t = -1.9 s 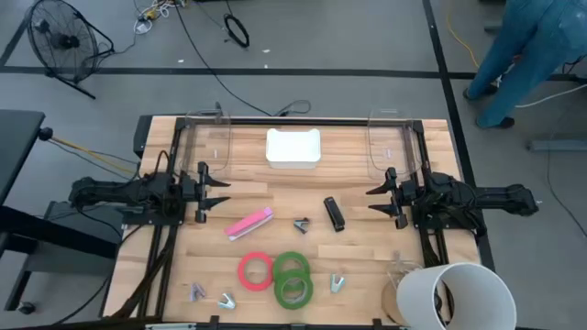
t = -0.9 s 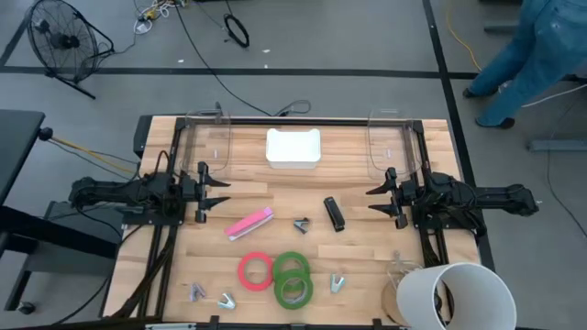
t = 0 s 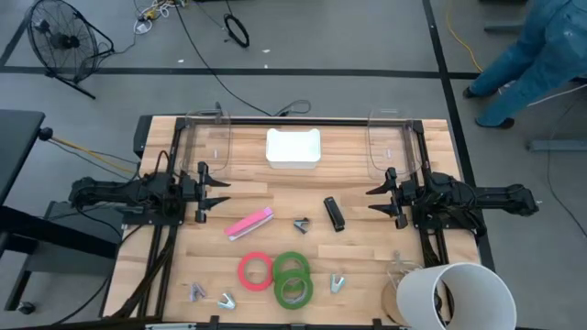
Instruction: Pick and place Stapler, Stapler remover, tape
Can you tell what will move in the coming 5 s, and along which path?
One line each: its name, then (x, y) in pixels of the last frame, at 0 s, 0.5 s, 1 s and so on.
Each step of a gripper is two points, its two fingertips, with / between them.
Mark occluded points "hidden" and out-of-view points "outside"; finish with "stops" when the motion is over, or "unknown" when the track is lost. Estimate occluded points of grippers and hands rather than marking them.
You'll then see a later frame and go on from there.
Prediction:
robot's right gripper: (368, 206)/(366, 194) (368, 206)/(366, 194) (369, 194)/(368, 183) (367, 183)/(368, 172) (333, 187)/(334, 173) (336, 215)/(341, 206) (335, 222)/(341, 215) (328, 219)/(333, 212) (329, 217)/(338, 206) stops

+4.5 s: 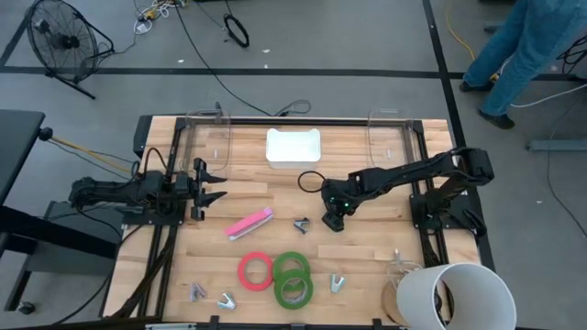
black stapler: (334, 214) (334, 214) (334, 214) (335, 212) (337, 210) (341, 184) (355, 157) (374, 138) (390, 151) (394, 151) (396, 154)
robot's right gripper: (330, 223)/(339, 212) (329, 220)/(339, 211) (332, 217)/(343, 208) (332, 221)/(342, 212) (336, 217)/(339, 214) (337, 192)/(340, 188) (351, 153)/(355, 149) (368, 143)/(373, 141) (386, 154)/(391, 152) (393, 154)/(398, 153) (395, 157)/(401, 157)

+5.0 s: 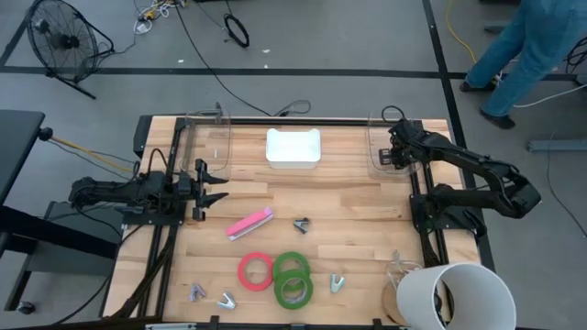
robot's right gripper: (395, 157)/(401, 157) (390, 151)/(405, 149) (384, 152)/(395, 150) (369, 163)/(377, 161) (346, 202)/(351, 197) (340, 260)/(343, 251) (344, 276)/(348, 267) (340, 280)/(345, 271) (339, 282)/(344, 274) (341, 282)/(341, 282) (340, 275)/(340, 275)

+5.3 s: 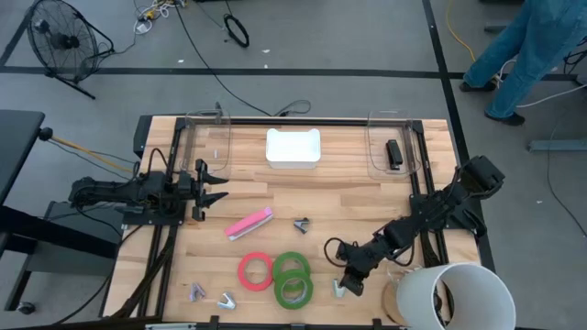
robot's right gripper: (340, 285)/(340, 285) (340, 286)/(341, 281) (328, 284)/(329, 275) (333, 287)/(333, 282) (337, 297)/(338, 293) (339, 299)/(340, 292) (335, 304)/(336, 294) (339, 294)/(340, 286) (339, 292)/(341, 284) (340, 284)/(341, 276) (340, 284)/(342, 277)

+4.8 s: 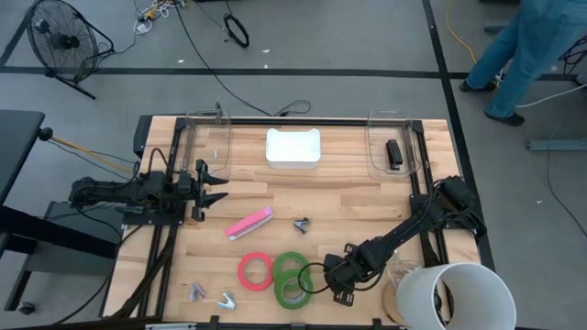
robot's right gripper: (339, 285)/(341, 278) (343, 282)/(345, 275) (347, 277)/(347, 277) (345, 282)/(346, 280) (339, 284)/(342, 277) (336, 278)/(340, 271) (341, 268)/(343, 264) (349, 258)/(350, 257) (354, 244)/(354, 244) (325, 208)/(325, 207) (301, 155)/(302, 155)

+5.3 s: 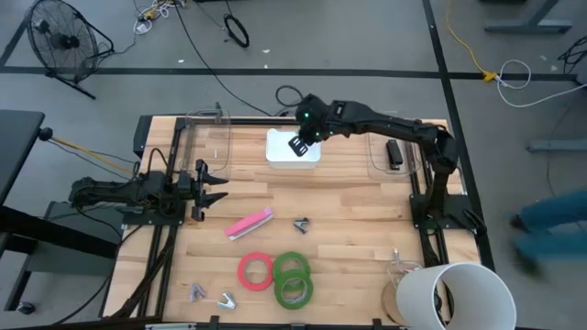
robot's left gripper: (228, 182)/(228, 193) (228, 182)/(228, 193) (228, 182)/(228, 193) (228, 182)/(228, 193) (228, 182)/(228, 193) (229, 187)/(227, 198) (236, 195)/(234, 205) (249, 212)/(249, 221) (241, 227)/(243, 236) (236, 223)/(239, 231) (234, 227)/(237, 235)
robot's right gripper: (300, 137)/(300, 137) (299, 133)/(301, 131) (296, 133)/(302, 127) (295, 136)/(300, 132) (291, 141)/(296, 137) (290, 167)/(293, 162) (300, 192)/(303, 186) (334, 204)/(337, 198) (343, 223)/(346, 215) (343, 233)/(346, 225) (341, 232)/(344, 224)

